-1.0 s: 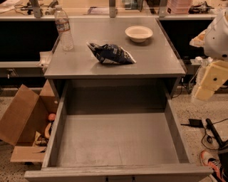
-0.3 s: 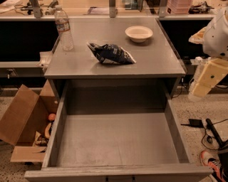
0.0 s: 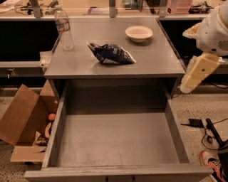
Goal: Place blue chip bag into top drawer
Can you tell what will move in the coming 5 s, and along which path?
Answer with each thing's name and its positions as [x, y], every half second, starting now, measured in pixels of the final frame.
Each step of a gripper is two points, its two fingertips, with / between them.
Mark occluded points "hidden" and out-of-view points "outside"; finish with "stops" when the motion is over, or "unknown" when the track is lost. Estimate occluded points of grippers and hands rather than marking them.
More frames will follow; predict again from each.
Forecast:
blue chip bag: [111, 54] [111, 54] [111, 54] [111, 54] [111, 54] [111, 54] [111, 54] [110, 55] [109, 53] [116, 45] [119, 45]
robot gripper with yellow fingers: [184, 90]/[183, 34] [164, 75]/[166, 26] [151, 70]/[154, 26] [137, 69]/[140, 29] [122, 67]/[126, 31] [110, 66]/[114, 35] [104, 66]/[105, 41] [102, 60]/[104, 45] [102, 54]/[105, 42] [111, 46]/[113, 34] [113, 45]/[116, 32]

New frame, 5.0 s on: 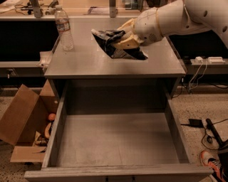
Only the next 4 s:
blue chip bag: [119, 45] [118, 62] [117, 80] [121, 93] [125, 107] [128, 117] [130, 119] [128, 122] [125, 132]
robot gripper with yellow fingers: [113, 45]/[116, 32] [112, 63]/[113, 50] [112, 82]/[110, 68] [116, 95]/[116, 81] [120, 108]/[121, 95] [124, 118]/[126, 105] [125, 120]/[128, 108] [125, 123]/[128, 104] [126, 134]/[132, 95]

